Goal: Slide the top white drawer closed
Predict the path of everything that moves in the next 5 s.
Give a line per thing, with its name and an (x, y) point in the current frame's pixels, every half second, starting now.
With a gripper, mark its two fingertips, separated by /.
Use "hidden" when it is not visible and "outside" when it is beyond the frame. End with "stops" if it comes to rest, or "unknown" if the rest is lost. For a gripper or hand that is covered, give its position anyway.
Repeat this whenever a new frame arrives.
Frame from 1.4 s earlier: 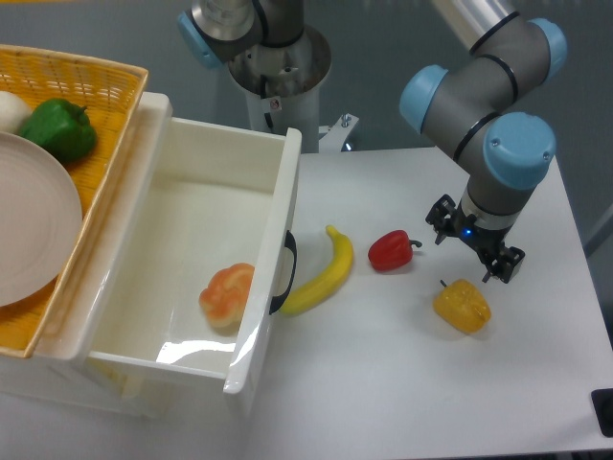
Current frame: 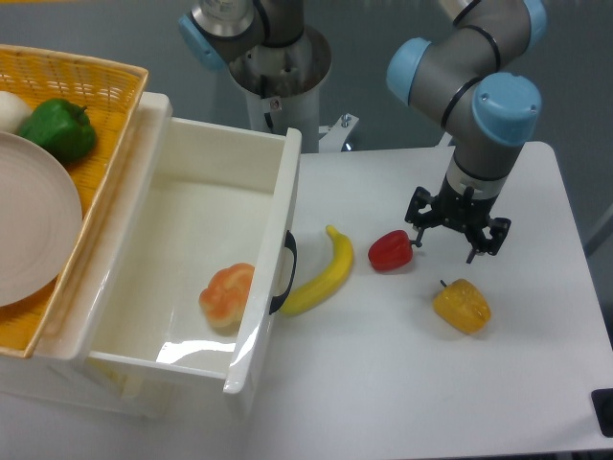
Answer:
white drawer with black handle: (198, 261) (198, 261) (198, 261) (198, 261) (198, 261) (198, 261) (191, 260) (177, 259) (157, 257) (136, 253) (114, 250)
orange bread roll: (229, 295) (229, 295) (229, 295) (229, 295) (229, 295) (229, 295) (221, 294) (205, 293) (183, 289) (157, 285) (139, 283)
gripper: (466, 259)/(415, 238) (400, 272)/(388, 269) (339, 273)/(334, 271) (322, 278)/(316, 275) (307, 277)/(301, 274) (297, 276)/(289, 272) (289, 275)/(280, 270) (274, 273)/(265, 269) (248, 271)/(239, 266) (220, 270)/(210, 265) (187, 267)/(177, 262)

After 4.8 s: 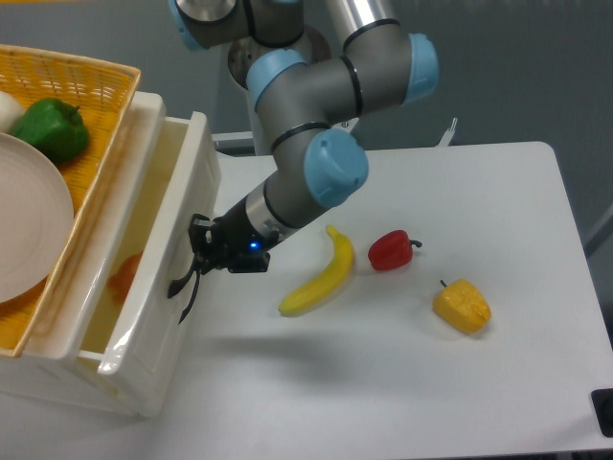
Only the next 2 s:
white drawer with black handle: (123, 251) (97, 248) stops
gripper: (198, 268)/(189, 263) (168, 271)/(158, 266) (212, 293)/(159, 267) (331, 301)/(274, 284) (470, 270)/(413, 250)

